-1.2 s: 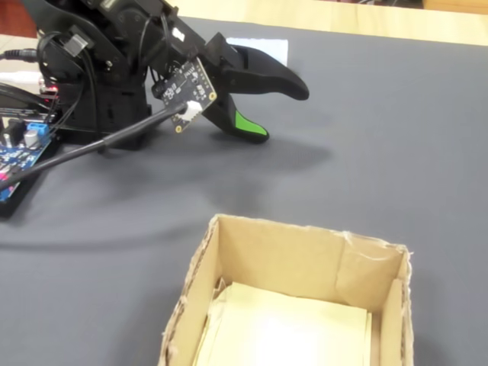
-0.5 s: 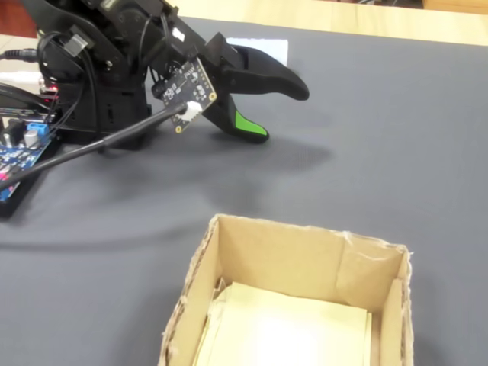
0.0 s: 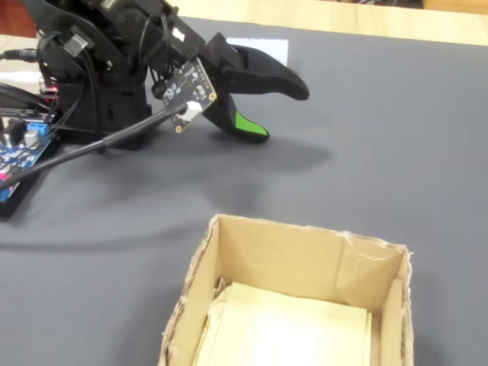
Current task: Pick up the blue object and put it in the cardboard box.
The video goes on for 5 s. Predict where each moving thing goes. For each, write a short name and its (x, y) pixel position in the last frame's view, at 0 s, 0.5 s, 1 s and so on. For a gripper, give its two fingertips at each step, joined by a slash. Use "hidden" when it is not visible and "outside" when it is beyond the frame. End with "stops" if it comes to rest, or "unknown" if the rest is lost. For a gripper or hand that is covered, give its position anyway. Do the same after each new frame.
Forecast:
light blue foam roll: (254, 58) (254, 58) (254, 58) (254, 58) (254, 58) (254, 58) (255, 59) (256, 60) (284, 58) (365, 32) (401, 64)
black gripper with green pads: (306, 96)/(266, 138) (306, 96)/(266, 138) (307, 95)/(265, 138) (301, 89)/(259, 134) (294, 59)/(266, 104) (285, 32)/(273, 75) (270, 37)/(260, 77) (256, 42)/(246, 80) (287, 41)/(275, 77) (374, 9)/(348, 53) (429, 40)/(392, 77)

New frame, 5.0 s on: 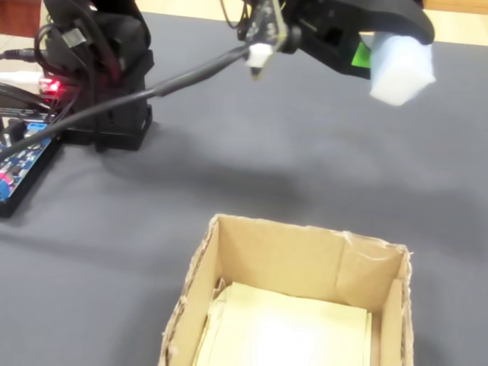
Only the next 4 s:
light blue foam roll: (401, 64) (324, 175) (286, 307) (281, 364) stops
black gripper with green pads: (429, 40)/(392, 77) (344, 175)/(322, 190) (317, 235)/(299, 245) (373, 144)/(341, 181) (383, 86)/(343, 137) (344, 95)/(305, 141) (306, 104)/(266, 145) stops

